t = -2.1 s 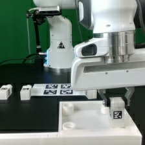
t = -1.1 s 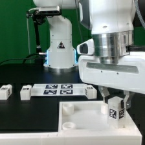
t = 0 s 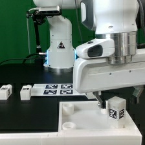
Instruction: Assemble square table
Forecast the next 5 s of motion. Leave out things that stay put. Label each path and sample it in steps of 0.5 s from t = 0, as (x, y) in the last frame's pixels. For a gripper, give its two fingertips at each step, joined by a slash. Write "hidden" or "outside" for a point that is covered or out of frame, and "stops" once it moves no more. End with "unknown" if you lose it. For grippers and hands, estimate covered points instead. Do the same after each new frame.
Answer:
white table leg: (116, 114) (116, 114) (116, 114) (116, 114) (111, 114) (111, 114) (111, 114) (111, 114) (110, 113) (108, 113) (102, 112)
white square tabletop: (92, 119) (92, 119) (91, 119) (92, 119) (88, 117) (88, 117) (88, 117) (88, 117) (87, 117) (85, 116) (82, 113)
gripper: (105, 108)/(131, 103) (106, 108)/(124, 103) (110, 107)/(120, 104) (110, 106)/(123, 106) (107, 105)/(118, 107) (100, 104)/(127, 107) (98, 105)/(127, 105) (102, 107)/(129, 104) (101, 108)/(123, 103) (104, 108)/(119, 103) (100, 107)/(111, 104)

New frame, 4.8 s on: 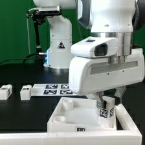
white table leg: (107, 113) (100, 113) (106, 110) (108, 110) stops
white square tabletop: (85, 116) (81, 113) (84, 114) (86, 114) stops
gripper: (104, 107)/(115, 104) (96, 107)/(109, 105) (92, 82)/(112, 79) (89, 84)/(112, 81) (79, 84)/(101, 82) (76, 86)/(96, 85) (73, 89)/(92, 87) (79, 86)/(98, 85) (79, 85)/(98, 85) (79, 89)/(98, 87) (82, 92)/(100, 90)

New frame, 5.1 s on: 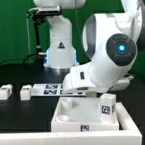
white table leg: (90, 92) (89, 92) (88, 90) (85, 79) (84, 77) (78, 78) (72, 78) (64, 80) (59, 85) (58, 93) (60, 97)
gripper: (82, 93)/(100, 91) (83, 94)/(95, 93) (85, 93)/(93, 92) (79, 73)/(88, 72) (78, 78)/(87, 76) (72, 74)/(81, 73) (64, 74)/(75, 73) (57, 74)/(68, 73) (55, 76)/(67, 75) (53, 87)/(65, 87) (50, 88)/(62, 88)

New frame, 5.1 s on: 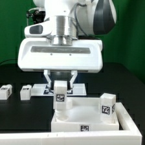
white table leg: (108, 110) (108, 110) (108, 110) (108, 110) (107, 110) (106, 111) (104, 111) stops
white table leg: (60, 98) (65, 101) (60, 102) (62, 101) (63, 102) (62, 104) (60, 106) stops
white square tabletop: (86, 114) (86, 114) (86, 114) (86, 114) (86, 114) (84, 114) (82, 115) stops
gripper: (53, 89)/(65, 89) (60, 92)/(72, 92) (54, 93)/(66, 94) (56, 93)/(69, 93) (56, 93)/(68, 93) (57, 95)/(69, 95) (55, 97)/(67, 98) (50, 97)/(71, 98) (46, 92)/(73, 93) (47, 89)/(75, 89) (50, 96)/(77, 94)

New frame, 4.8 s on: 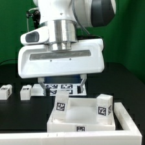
white table leg: (104, 111) (104, 111) (105, 111) (105, 111) (107, 110) (110, 109) (113, 109) stops
white table leg: (61, 107) (61, 107) (59, 107) (59, 106) (62, 107) (65, 107) (68, 108) (69, 108) stops
white square tabletop: (82, 115) (82, 115) (82, 115) (82, 115) (85, 114) (88, 114) (91, 114) stops
gripper: (49, 94)/(76, 93) (50, 98)/(77, 95) (49, 98)/(67, 96) (52, 98)/(64, 97) (53, 97)/(64, 97) (63, 97)/(70, 99) (60, 96)/(75, 101) (57, 97)/(79, 100) (55, 100)/(81, 98) (59, 100)/(76, 98) (62, 100)/(74, 99)

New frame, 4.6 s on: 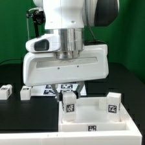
white table leg: (69, 108) (69, 109) (69, 109) (69, 110) (69, 110) (69, 110) (69, 110) (67, 110) (67, 111) (68, 112) (68, 112)
gripper: (62, 100)/(74, 99) (62, 100)/(74, 99) (65, 100)/(74, 102) (67, 99)/(74, 103) (57, 99)/(80, 102) (53, 101)/(80, 101) (54, 102)/(77, 100) (60, 101)/(72, 101) (62, 101)/(73, 102) (67, 101)/(74, 104) (59, 100)/(81, 104)

